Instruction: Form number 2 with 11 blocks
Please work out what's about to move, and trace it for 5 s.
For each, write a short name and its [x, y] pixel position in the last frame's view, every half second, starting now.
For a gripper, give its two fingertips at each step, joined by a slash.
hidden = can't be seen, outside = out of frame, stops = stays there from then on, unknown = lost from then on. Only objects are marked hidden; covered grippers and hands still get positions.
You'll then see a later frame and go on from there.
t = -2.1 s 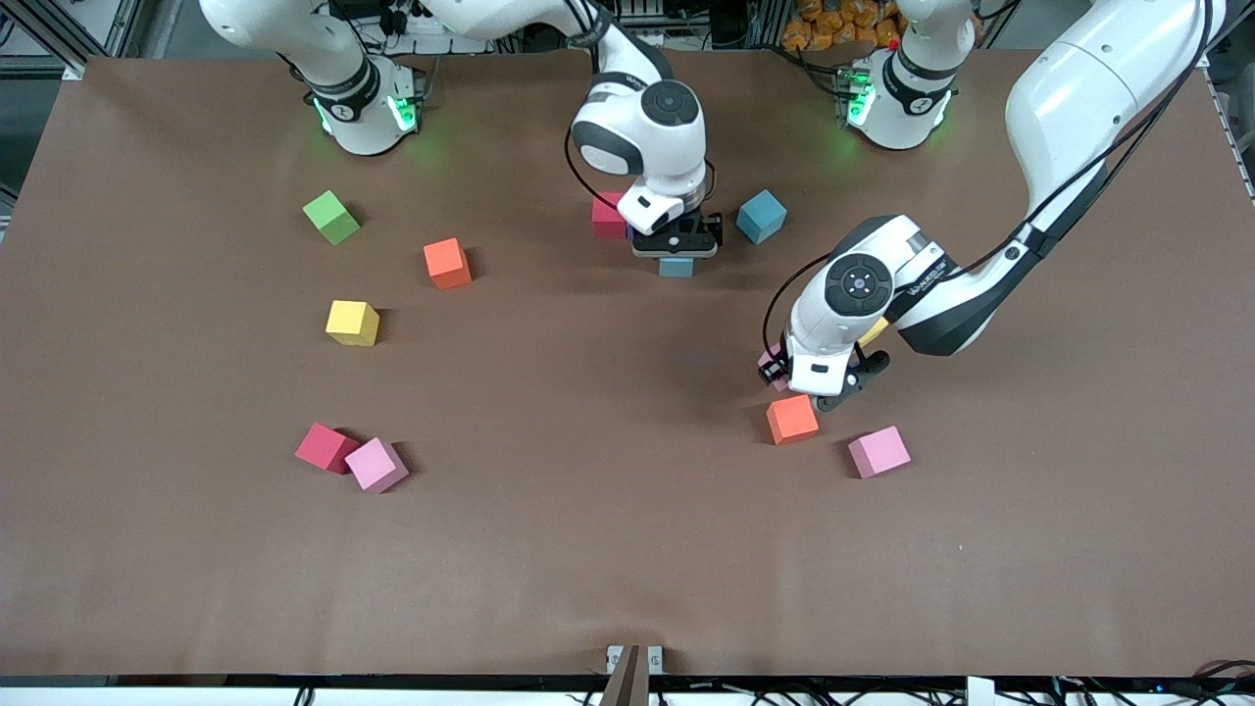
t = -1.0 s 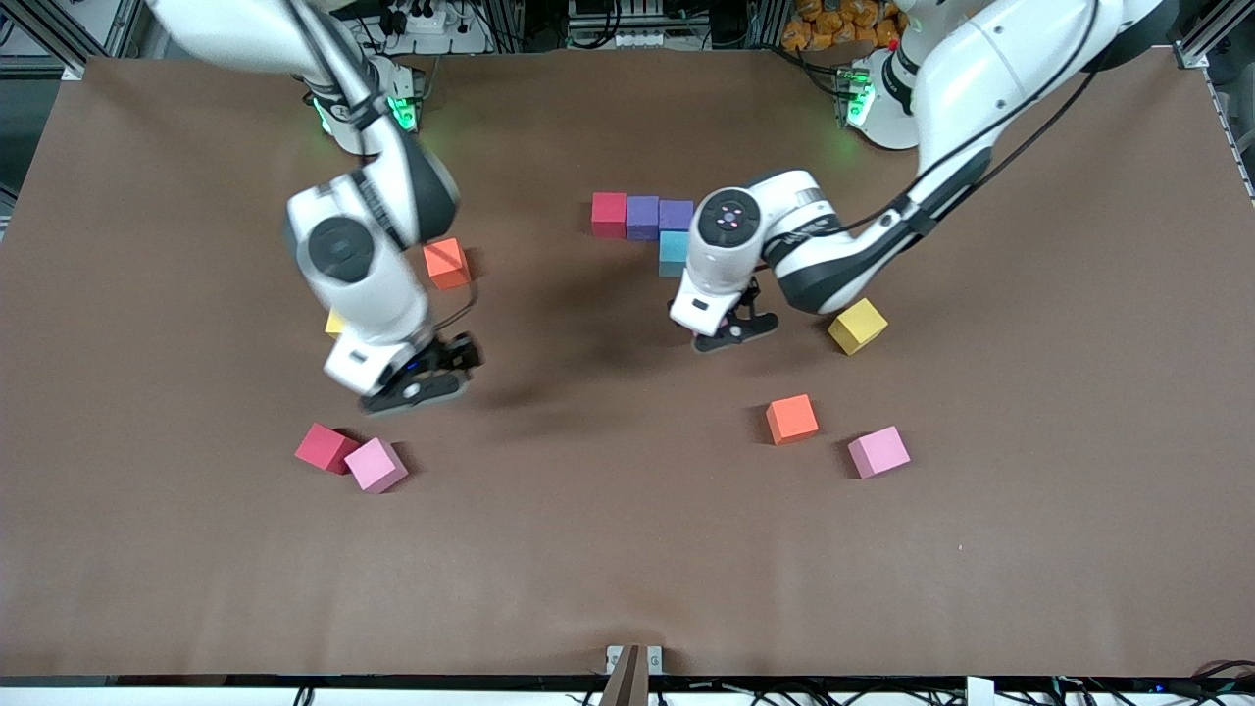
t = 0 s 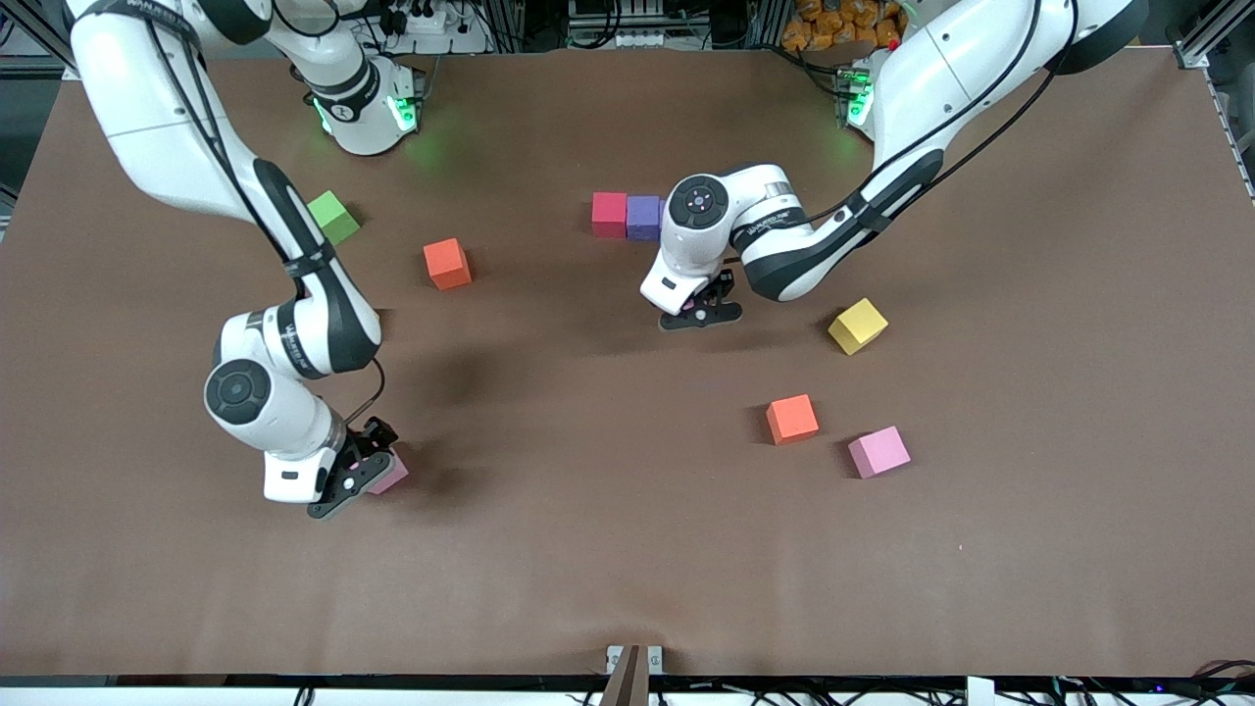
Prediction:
pink block: [376, 465] [378, 468] [391, 473] [416, 466] [444, 454] [463, 442] [475, 432] [503, 418] [539, 389] [575, 349] [605, 313]
robot's left gripper: [671, 307]/[702, 302] [667, 302]/[698, 298] [666, 297]/[697, 293] [663, 293]/[693, 290] [660, 289]/[690, 287] [652, 286]/[697, 282] [655, 297]/[704, 292] [699, 348]/[751, 333] [774, 393]/[826, 378] [766, 415]/[817, 399] [762, 419]/[813, 404]
robot's right gripper: [341, 489]/[385, 455] [348, 486]/[388, 454] [370, 486]/[395, 465] [384, 483]/[409, 461] [422, 467]/[445, 445] [447, 452]/[464, 426] [466, 444]/[478, 416] [483, 438]/[492, 409] [546, 401]/[549, 373] [596, 352]/[592, 326] [605, 324]/[603, 299]

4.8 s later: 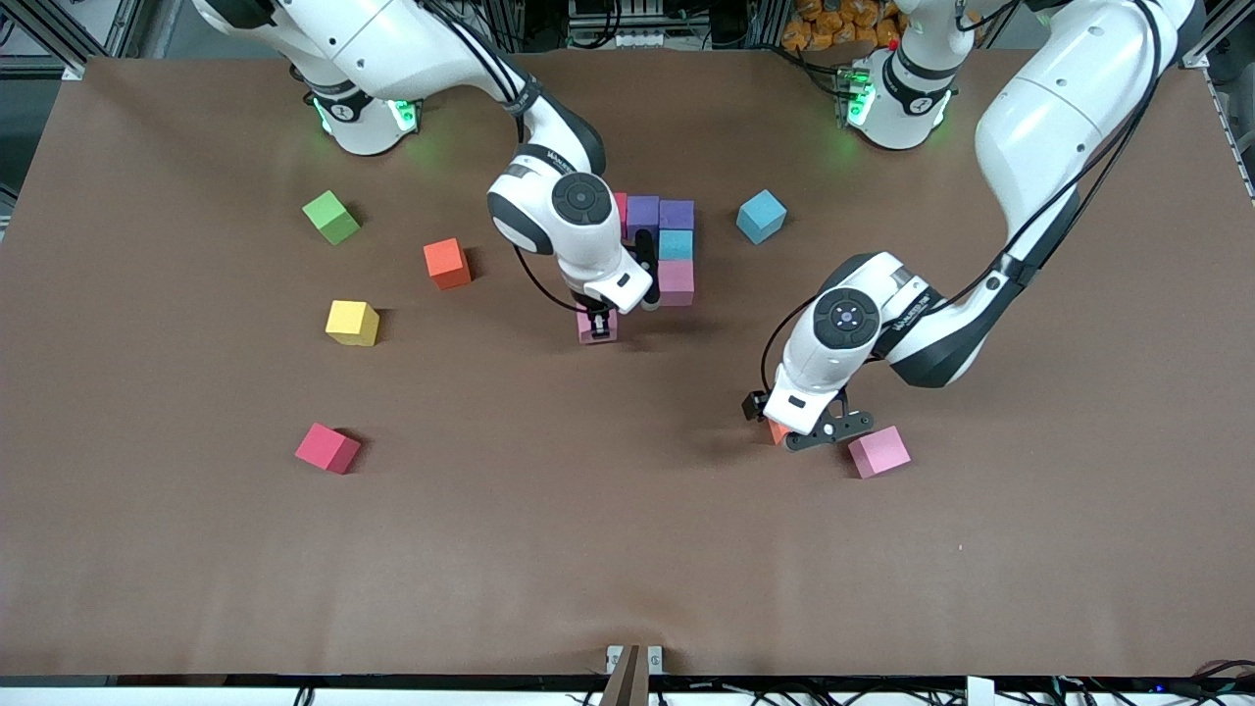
pink block: [598, 324] [616, 296] [624, 286] [631, 281] stops
orange block: [792, 418] [792, 418] [794, 421] [800, 427] [806, 431] stops
robot's left gripper: [761, 418]/[811, 403] [768, 421]/[818, 405] [773, 421]/[811, 409] [784, 433]/[812, 421] [793, 430]/[821, 418] [792, 428]/[821, 416] [792, 428]/[821, 415] [794, 428]/[822, 416] stops
robot's right gripper: [600, 333]/[597, 307] [618, 307]/[618, 282] [629, 291]/[630, 266] [631, 291]/[632, 266] [639, 284]/[640, 260] [637, 290]/[638, 265] stops

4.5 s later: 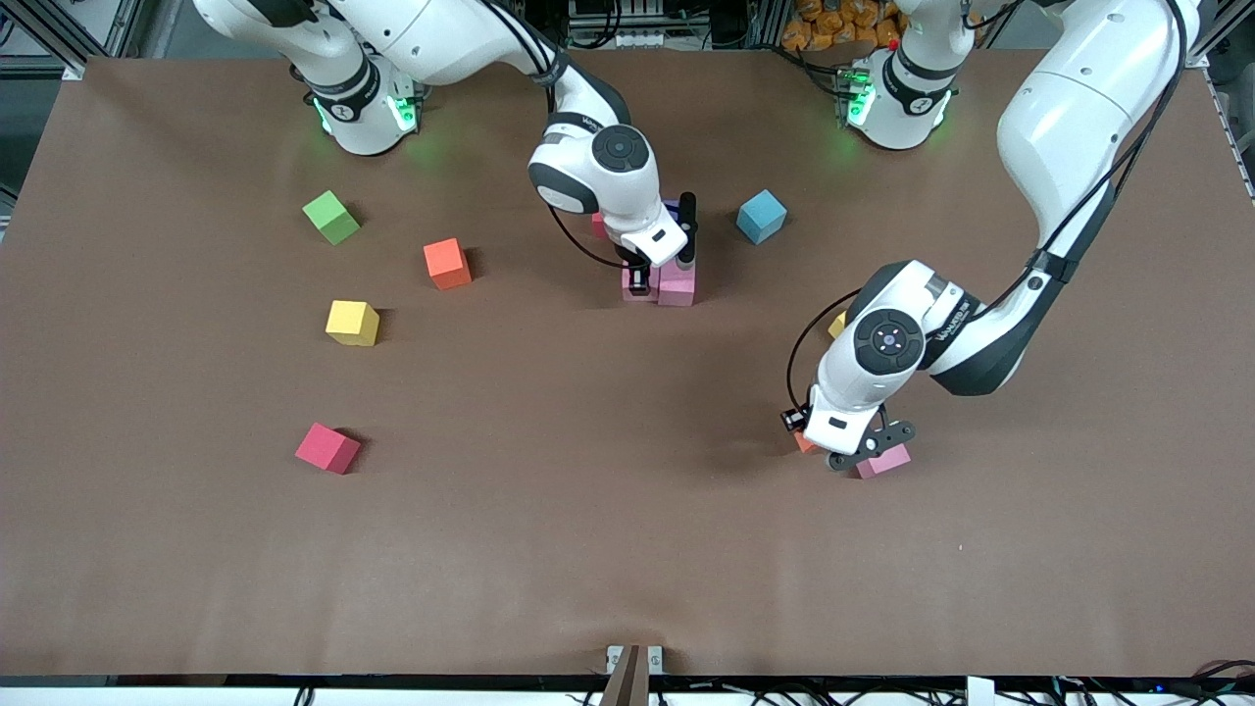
orange block: [814, 429] [816, 430] [818, 431] [820, 431] [810, 420] [800, 408] [732, 359] [657, 310] [605, 297] [578, 305] [581, 298]
robot's left gripper: [800, 428]/[829, 415] [804, 429]/[832, 416] [804, 429]/[833, 416] [805, 429]/[833, 416] [801, 423]/[829, 410] [788, 405]/[814, 387] [721, 370]/[741, 346] [632, 304]/[644, 277] [590, 302]/[592, 274] [571, 313]/[572, 286] [570, 305]/[570, 278]
robot's right gripper: [642, 292]/[644, 267] [640, 299]/[642, 266] [629, 311]/[633, 274] [611, 318]/[618, 280] [564, 346]/[570, 306] [422, 384]/[435, 341] [307, 428]/[333, 385] [270, 460]/[299, 412] [272, 473]/[293, 423] [288, 471]/[312, 424] [306, 470]/[330, 426]

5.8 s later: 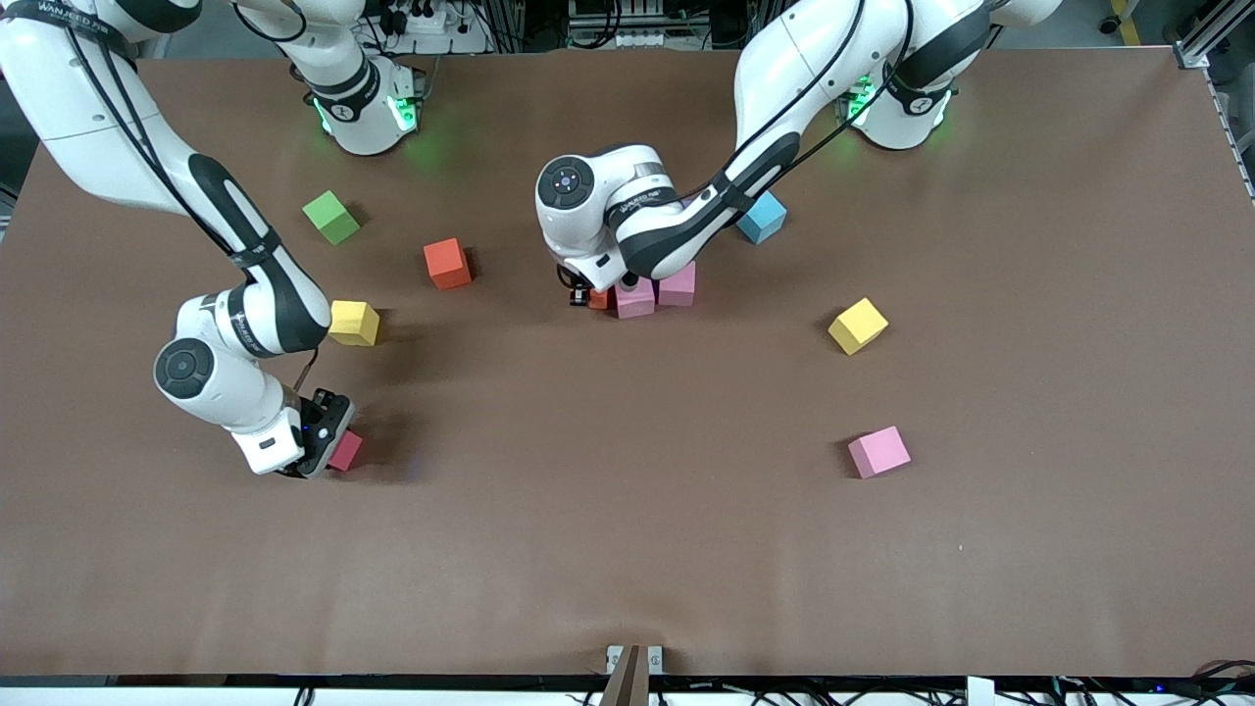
red block: [335, 449] [341, 449] [341, 449] [341, 449] [342, 449] [343, 450] [345, 451] [360, 454] [403, 446] [481, 417] [527, 387]
robot's left gripper: [584, 299]/[585, 272] [589, 294]/[591, 268] [592, 291]/[594, 264] [597, 293]/[600, 266] [599, 295]/[603, 264] [601, 299]/[606, 252] [594, 283]/[601, 235] [662, 348]/[672, 295] [775, 419]/[798, 367] [852, 447]/[889, 404] [866, 470]/[909, 436]
robot's right gripper: [322, 466]/[340, 432] [330, 466]/[345, 436] [330, 466]/[346, 436] [331, 466]/[346, 436] [331, 466]/[346, 436] [331, 466]/[347, 436] [332, 467]/[347, 437] [347, 475]/[363, 445] [384, 459]/[405, 431] [460, 427]/[488, 407] [513, 391]/[545, 384]

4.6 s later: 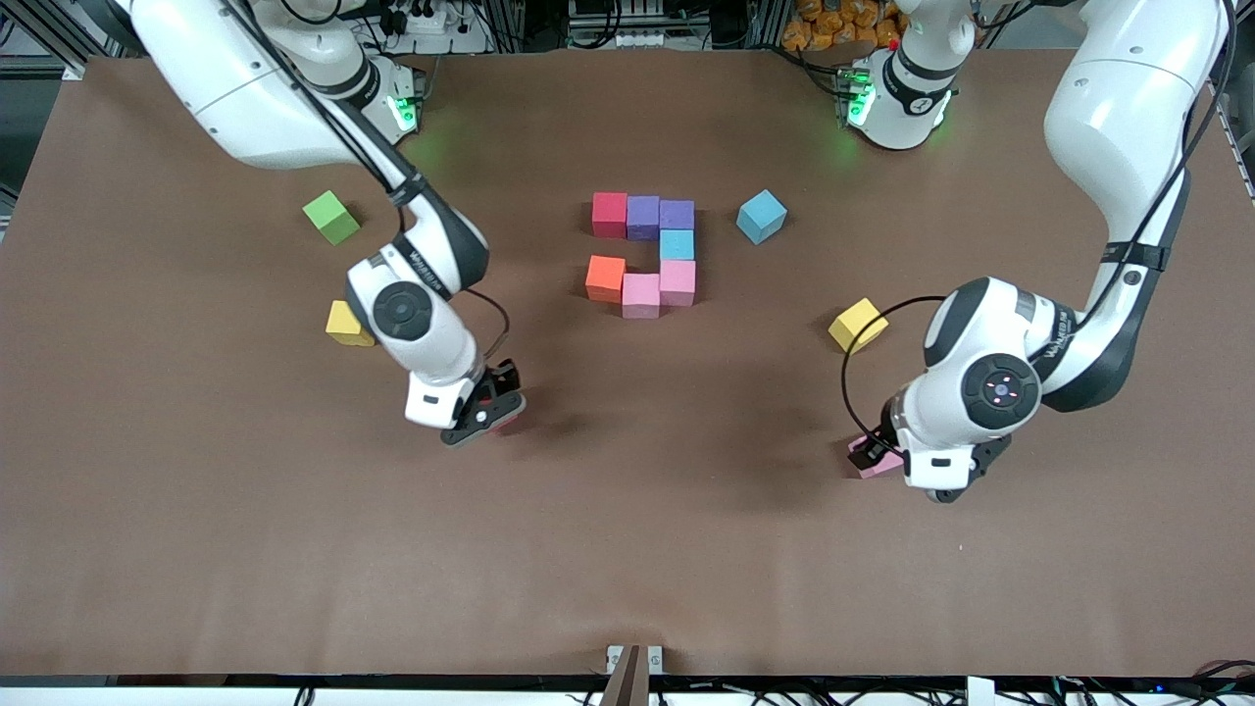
red block: [500, 410] [535, 381] [560, 356] [581, 334] [585, 330] [588, 326] [592, 323] stops
pink block: [878, 453] [878, 453] [878, 453] [880, 454] [890, 457] [884, 458] [867, 457] [850, 455] [833, 449] [799, 439] [739, 424]
robot's left gripper: [862, 453]/[901, 412] [864, 473]/[906, 440] [864, 472]/[910, 444] [861, 465]/[906, 439] [875, 463]/[906, 447] [873, 469]/[905, 454] [852, 467]/[885, 453] [837, 463]/[871, 450] [818, 454]/[853, 443] [792, 444]/[827, 434] [724, 423]/[760, 414]
robot's right gripper: [474, 419]/[504, 402] [523, 384]/[555, 379] [568, 344]/[600, 345] [572, 337]/[602, 340] [574, 336]/[605, 338] [583, 328]/[613, 330] [583, 327]/[613, 328] [580, 326]/[615, 327] [576, 327]/[617, 328] [553, 329]/[599, 331] [439, 353]/[490, 348]

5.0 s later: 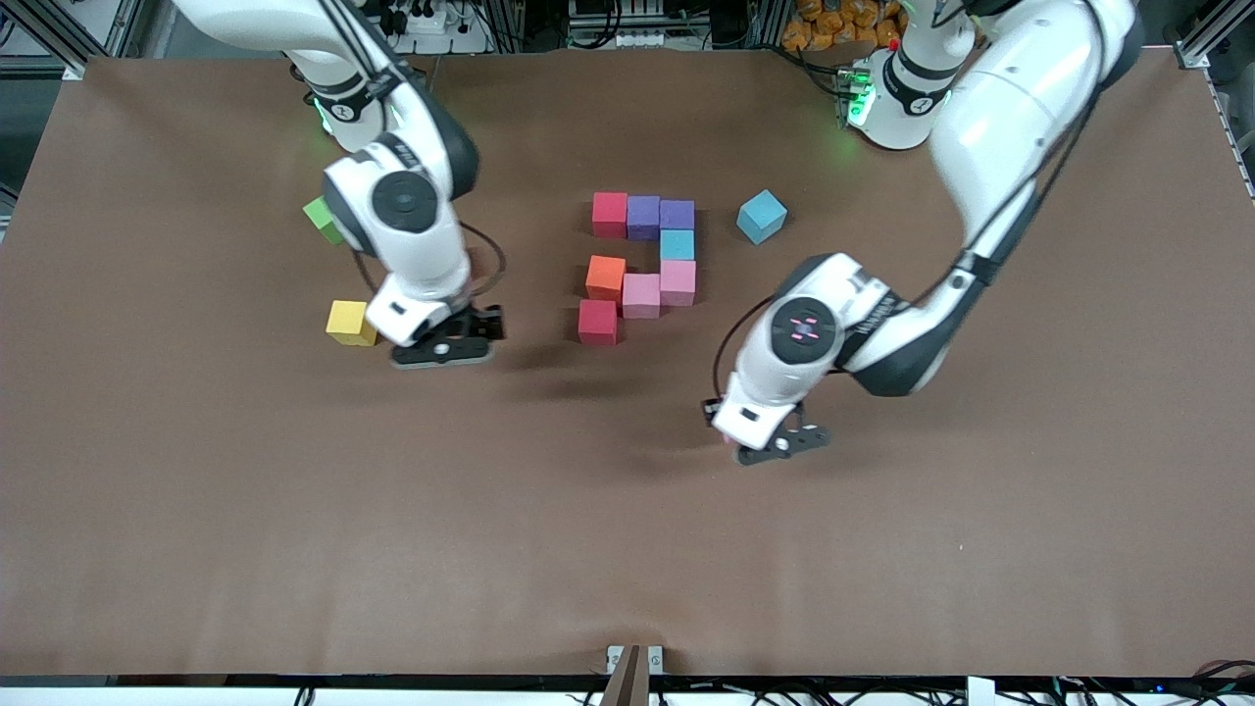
yellow block: [353, 324] hidden [353, 324] [353, 324] [353, 324] [356, 324] [351, 332] [353, 349] [366, 364] [374, 367] [396, 367]
robot's left gripper: [722, 423]/[758, 414] [649, 411]/[683, 404] [608, 397]/[642, 391] [604, 392]/[638, 386] [594, 386]/[628, 381] [586, 379]/[620, 375] [579, 370]/[613, 366] [580, 368]/[614, 365] [584, 366]/[617, 363] [579, 358]/[612, 356] [571, 360]/[621, 356]
robot's right gripper: [435, 353]/[486, 348] [345, 348]/[395, 336] [297, 340]/[343, 322] [306, 323]/[353, 314] [329, 325]/[372, 319] [338, 323]/[375, 320] [337, 327]/[363, 324] [336, 349]/[365, 343] [349, 365]/[379, 354] [357, 368]/[387, 356] [369, 368]/[398, 355]

